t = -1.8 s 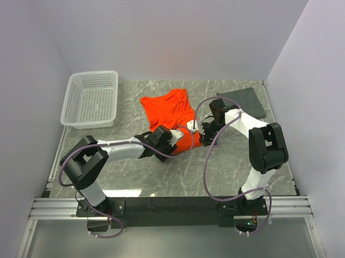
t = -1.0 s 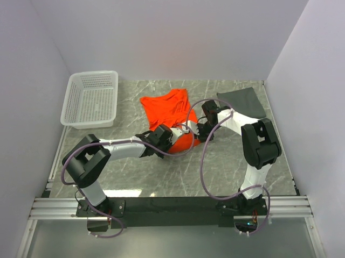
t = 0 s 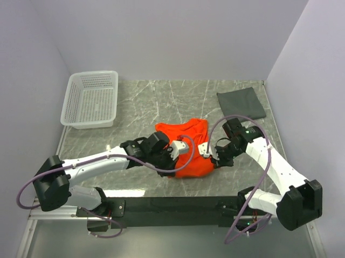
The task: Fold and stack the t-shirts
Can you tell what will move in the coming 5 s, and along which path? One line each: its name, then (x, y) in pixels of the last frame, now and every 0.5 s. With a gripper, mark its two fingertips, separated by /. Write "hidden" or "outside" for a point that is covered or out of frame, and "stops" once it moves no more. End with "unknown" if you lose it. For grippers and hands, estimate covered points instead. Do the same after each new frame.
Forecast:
orange t-shirt: (186, 148) (185, 139) (183, 136) (183, 134) (183, 133) (183, 133) (183, 132) (182, 131) (182, 131) (180, 132) (178, 133)
robot's left gripper: (174, 174)/(174, 174) (166, 132)/(166, 132) (163, 128)/(163, 128) (161, 121)/(165, 124) (153, 103)/(160, 106) (169, 124)/(171, 124) (163, 123)/(168, 123) (157, 111)/(166, 112) (151, 122)/(160, 123) (148, 129)/(157, 130) (147, 130)/(155, 130)
robot's right gripper: (214, 167)/(214, 167) (202, 128)/(202, 128) (198, 121)/(198, 121) (197, 120)/(201, 115) (196, 112)/(198, 109) (193, 124)/(193, 123) (205, 121)/(206, 121) (209, 116)/(211, 115) (211, 123)/(213, 123) (201, 124)/(202, 124) (208, 120)/(212, 119)

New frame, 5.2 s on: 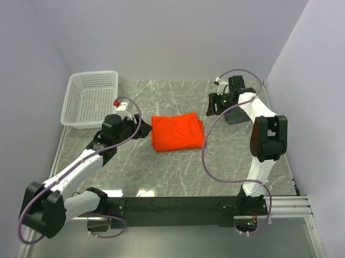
orange t-shirt: (177, 133) (177, 133) (177, 133) (179, 131) (187, 126) (196, 120) (209, 111) (223, 105) (232, 104) (235, 101) (237, 101)
robot's left gripper: (143, 127)/(152, 127) (137, 136)/(146, 136) (137, 140)/(146, 139) (138, 141)/(147, 140) (142, 142)/(151, 142) (143, 142)/(151, 141) (143, 143)/(151, 142) stops
robot's right gripper: (206, 116)/(215, 115) (192, 126)/(203, 126) (190, 129)/(197, 129) (191, 130)/(192, 130) (199, 120)/(200, 121) (206, 109)/(207, 109) (218, 96)/(219, 96) (230, 95)/(231, 94) (237, 92)/(238, 92) (240, 88)/(242, 88) (244, 87)/(245, 86)

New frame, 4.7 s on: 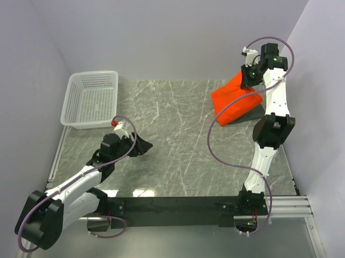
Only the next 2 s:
robot's left gripper: (144, 146)/(152, 145) (144, 146)/(152, 145) (144, 146)/(152, 145) (144, 147)/(152, 146) (127, 133)/(141, 130)
robot's right gripper: (242, 88)/(243, 87) (245, 88)/(246, 87) (246, 89)/(251, 87) (245, 96)/(256, 93) (230, 119)/(243, 114)

